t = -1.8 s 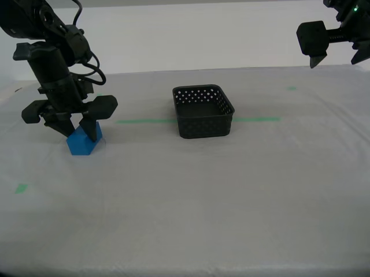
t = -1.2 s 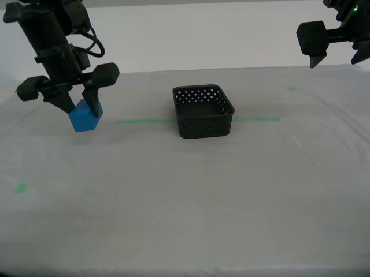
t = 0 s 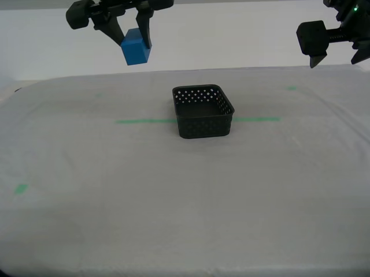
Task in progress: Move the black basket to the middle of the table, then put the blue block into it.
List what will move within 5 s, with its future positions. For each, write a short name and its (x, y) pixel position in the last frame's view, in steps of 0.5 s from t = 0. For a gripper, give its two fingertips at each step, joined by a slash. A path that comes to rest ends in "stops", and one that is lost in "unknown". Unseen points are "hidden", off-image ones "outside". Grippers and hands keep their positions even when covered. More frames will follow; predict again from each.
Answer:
blue block: (136, 47) (161, 56) (185, 65) (203, 85) (204, 101) (203, 105) (203, 108) stops
left gripper: (124, 48)/(149, 49) (151, 59)/(173, 58) (177, 70)/(196, 68) (194, 89)/(213, 87) (194, 105)/(214, 103) (193, 108)/(213, 106) (189, 107)/(217, 106) (187, 96)/(220, 96) (169, 66)/(204, 68) (126, 53)/(162, 53) (78, 66)/(115, 66)

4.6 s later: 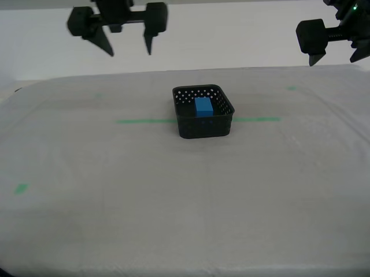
left gripper: (113, 57)/(150, 55) (69, 68)/(107, 68) stops

